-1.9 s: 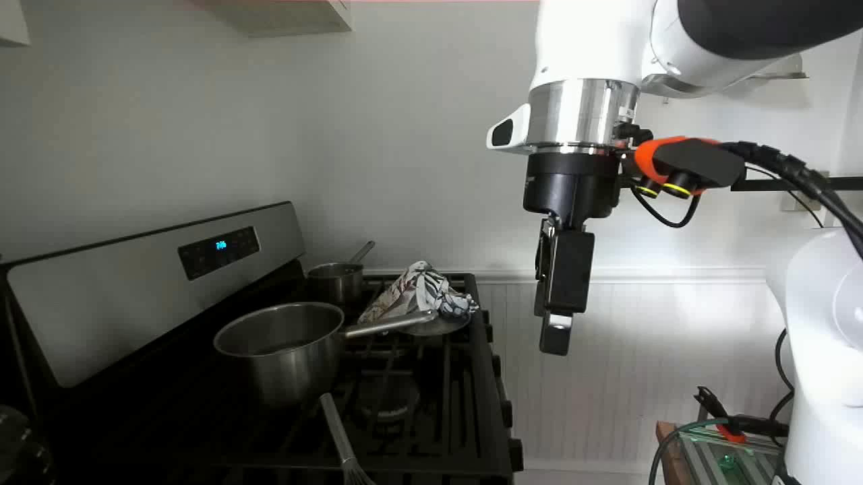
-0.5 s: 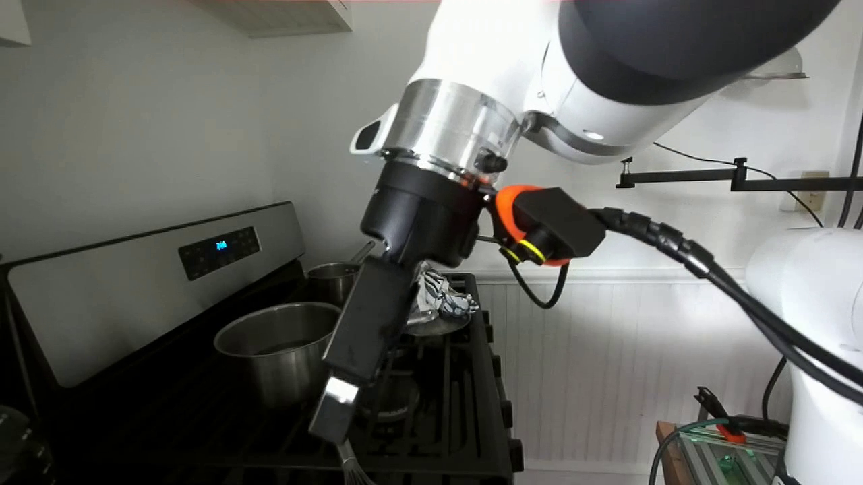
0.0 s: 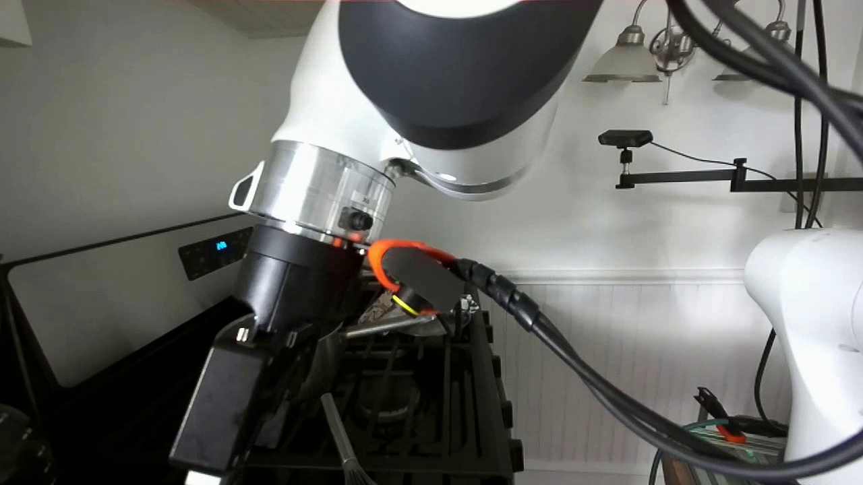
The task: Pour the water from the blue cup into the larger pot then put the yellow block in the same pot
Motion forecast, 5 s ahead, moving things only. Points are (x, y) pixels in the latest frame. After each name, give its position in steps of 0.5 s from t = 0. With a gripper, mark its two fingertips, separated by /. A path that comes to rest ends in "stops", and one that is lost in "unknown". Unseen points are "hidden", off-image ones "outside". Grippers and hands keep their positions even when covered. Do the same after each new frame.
light blue cup: hidden hidden hidden hidden hidden hidden hidden (266, 423) (269, 426) (283, 386) (306, 291)
gripper: (263, 443)/outside (252, 455)/outside outside outside outside outside outside (245, 451)/(244, 455) (278, 382)/(277, 385) (300, 335)/(299, 337) (318, 246)/(318, 248)

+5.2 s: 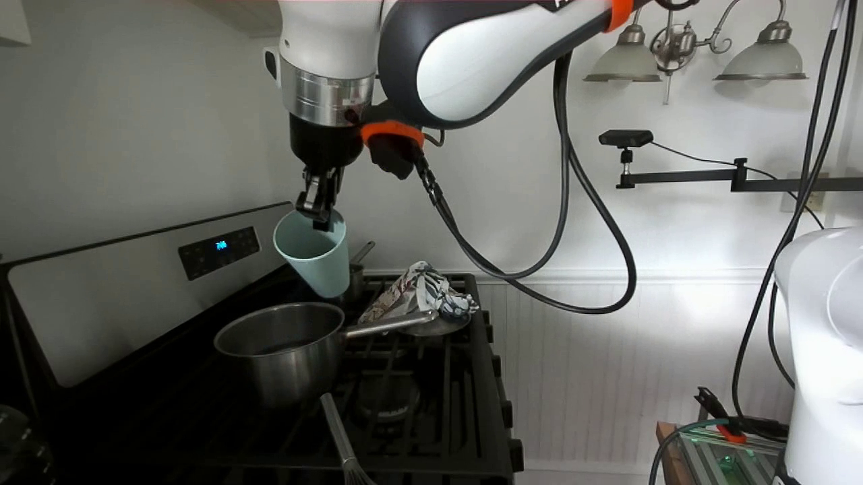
light blue cup: (316, 253) (312, 245) (308, 238) (301, 232) (294, 227) (291, 226) (296, 232) (287, 237) (257, 250) (202, 306) (148, 404)
gripper: (322, 225)/(321, 227) (323, 202)/(322, 204) (326, 210)/(325, 213) (311, 206)/(310, 209) (303, 201)/(302, 203) (300, 193)/(299, 196) (314, 209)/(313, 212) (312, 219)/(311, 221) (279, 221)/(276, 222) (230, 264)/(227, 266) (180, 356)/(177, 359)

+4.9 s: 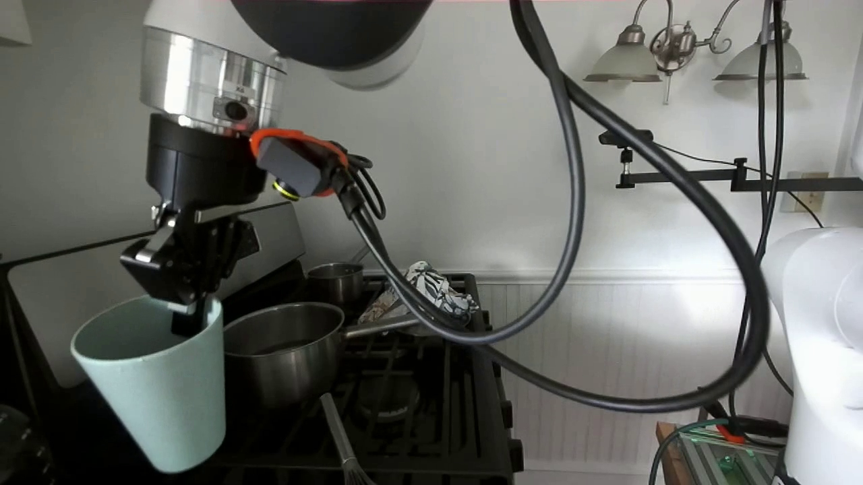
light blue cup: (158, 380) (121, 468) hidden hidden hidden hidden hidden hidden hidden hidden hidden
gripper: (193, 325)/(190, 328) (141, 460)/(138, 465) outside outside outside (180, 432)/outside (265, 420)/outside (264, 481)/outside outside outside outside

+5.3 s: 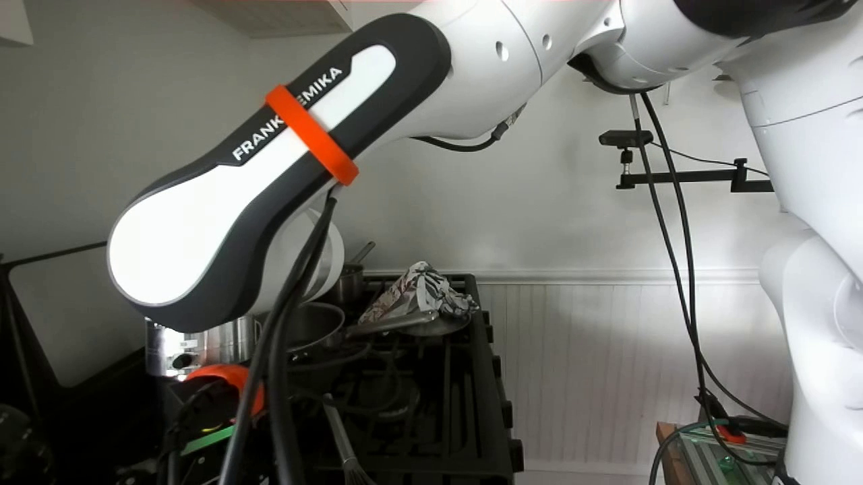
yellow block: hidden hidden hidden (239, 409) (295, 304) (309, 285) (294, 298) (273, 330) (272, 355) hidden hidden
gripper: outside outside outside (238, 397)/(211, 408) (309, 286)/(292, 292) (318, 277)/(303, 283) (297, 291)/(281, 296) (274, 327)/(257, 333) (282, 354)/(267, 362) (290, 366)/(275, 374) (296, 354)/(265, 371)

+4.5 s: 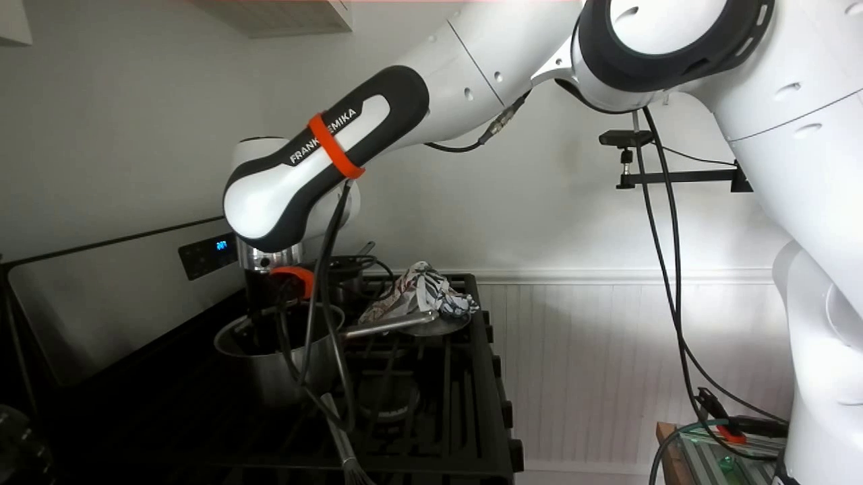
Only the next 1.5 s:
gripper: (290, 366)/(275, 374) (296, 352)/(263, 369) (293, 315)/(245, 333) (305, 259)/(257, 270)

